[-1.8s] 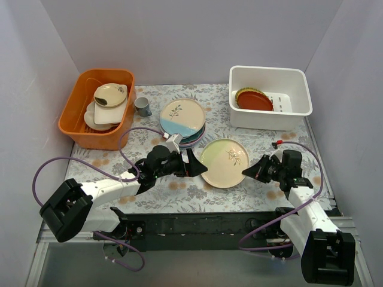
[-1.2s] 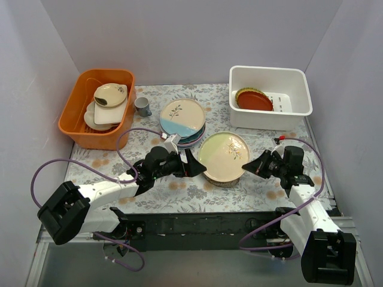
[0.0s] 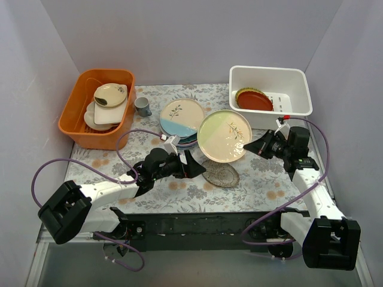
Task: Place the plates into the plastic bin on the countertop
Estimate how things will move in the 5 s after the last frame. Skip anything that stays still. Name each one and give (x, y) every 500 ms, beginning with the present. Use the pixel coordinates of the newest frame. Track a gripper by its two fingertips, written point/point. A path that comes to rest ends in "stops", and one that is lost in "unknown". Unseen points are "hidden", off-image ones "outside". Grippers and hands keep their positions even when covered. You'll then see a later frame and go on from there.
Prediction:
green and cream plate: (224, 136) (226, 124) (228, 110) (232, 91) (243, 88) (253, 85) (263, 81) (264, 83) (262, 85) (261, 83) (260, 80)
robot's left gripper: (192, 169)/(206, 169) (191, 170)/(205, 170) (190, 172)/(204, 172) (189, 173)/(203, 174) (188, 173)/(203, 174) (188, 174)/(203, 174) (188, 174)/(203, 175) (188, 174)/(203, 175) (188, 174)/(203, 175) (188, 175)/(203, 176) (188, 177)/(203, 178)
robot's right gripper: (245, 146)/(245, 146) (246, 135)/(246, 135) (248, 121)/(248, 121) (251, 103)/(251, 103) (260, 102)/(260, 102) (268, 95)/(268, 95) (277, 96)/(277, 96) (278, 95)/(278, 95) (276, 99)/(276, 99) (275, 94)/(275, 94) (275, 92)/(275, 92)

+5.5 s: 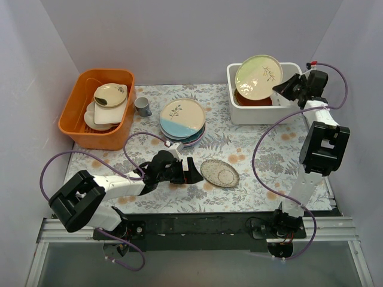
green and cream plate: (259, 77) (258, 87) (261, 93) (265, 97) stops
robot's right gripper: (275, 88)/(275, 88) (272, 98)/(272, 98) (271, 99)/(274, 100) (278, 88)/(290, 95) (268, 80)/(280, 85) (246, 103)/(259, 106) (239, 142)/(252, 144) (236, 163)/(249, 165) (235, 175)/(246, 178) (234, 180)/(242, 182) (234, 180)/(237, 180)

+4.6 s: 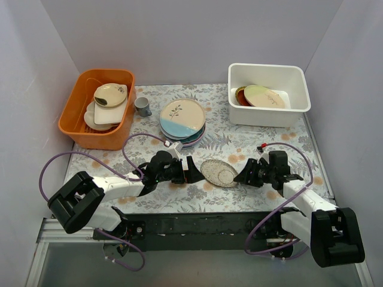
speckled grey plate: (220, 173) (219, 174) (218, 175) (219, 171) (219, 166) (219, 148) (219, 127) (227, 108) (241, 92) (250, 83) (251, 81)
robot's right gripper: (234, 179)/(240, 181) (235, 180)/(235, 180) (236, 180)/(236, 180) (236, 180)/(236, 180) (238, 174)/(238, 174) (237, 155)/(237, 155) (237, 131)/(237, 131) (242, 114)/(242, 114) (261, 100)/(261, 100) (265, 96)/(265, 96) (267, 89)/(267, 89)

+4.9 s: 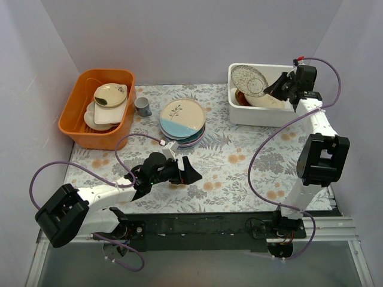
speckled grey plate: (250, 81) (255, 81) (254, 85) (253, 89) (253, 90) (256, 91) (267, 93) stops
robot's left gripper: (187, 175)/(202, 176) (187, 175)/(201, 177) (186, 175)/(201, 176) (186, 175)/(201, 176) (186, 176)/(201, 177) (183, 176)/(198, 177) (182, 171)/(198, 171) (181, 173)/(198, 171) (173, 162)/(189, 156) (164, 151)/(178, 142) (165, 149)/(178, 140)
robot's right gripper: (266, 91)/(266, 91) (271, 88)/(271, 88) (272, 92)/(272, 92) (268, 97)/(268, 97) (267, 97)/(267, 97) (263, 95)/(274, 99) (266, 75)/(282, 79) (250, 81)/(265, 83) (228, 102)/(242, 101) (207, 128)/(220, 129) (199, 130)/(209, 134)

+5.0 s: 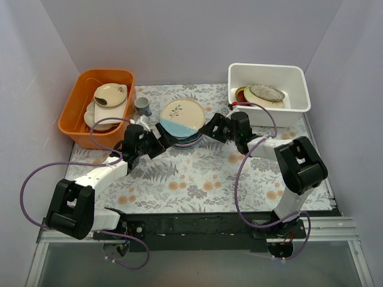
blue and cream plate: (183, 118) (183, 118) (182, 118) (180, 117) (181, 118) (185, 120) (195, 121) (195, 122) (200, 128) (209, 132) (220, 121)
robot's left gripper: (165, 149)/(178, 140) (165, 152)/(178, 144) (165, 152)/(178, 144) (165, 152)/(178, 145) (165, 152)/(178, 144) (165, 152)/(178, 145) (165, 153)/(178, 146) (165, 153)/(178, 145) (165, 153)/(177, 146) stops
robot's right gripper: (199, 130)/(208, 134) (196, 126)/(202, 131) (197, 125)/(201, 129) (196, 125)/(196, 125) (196, 125)/(197, 125) (202, 127)/(202, 128) (210, 127)/(210, 128) (211, 127)/(212, 128) (215, 132)/(216, 132) (225, 139)/(226, 139) (237, 126)/(238, 127)

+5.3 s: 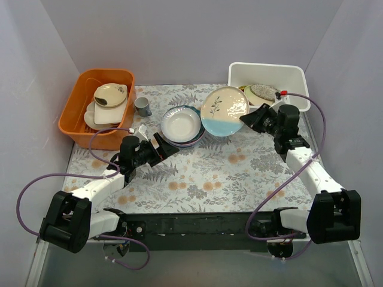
blue and cream plate: (225, 111) (234, 100) (244, 93) (254, 88) (260, 84) (262, 81) (260, 83) (256, 86) (257, 89) (257, 92) (257, 94)
robot's left gripper: (166, 156)/(178, 149) (166, 157)/(178, 149) (167, 159)/(179, 151) (167, 159)/(179, 152) (167, 163)/(179, 155) stops
robot's right gripper: (241, 117)/(242, 117) (250, 105)/(251, 106) (261, 100)/(262, 101) (268, 95)/(269, 96) (277, 90)/(277, 91) (277, 89)/(278, 90) (274, 90)/(274, 90) (270, 93)/(271, 94) (270, 93)/(271, 94) (272, 89)/(277, 96) (283, 76)/(292, 84)

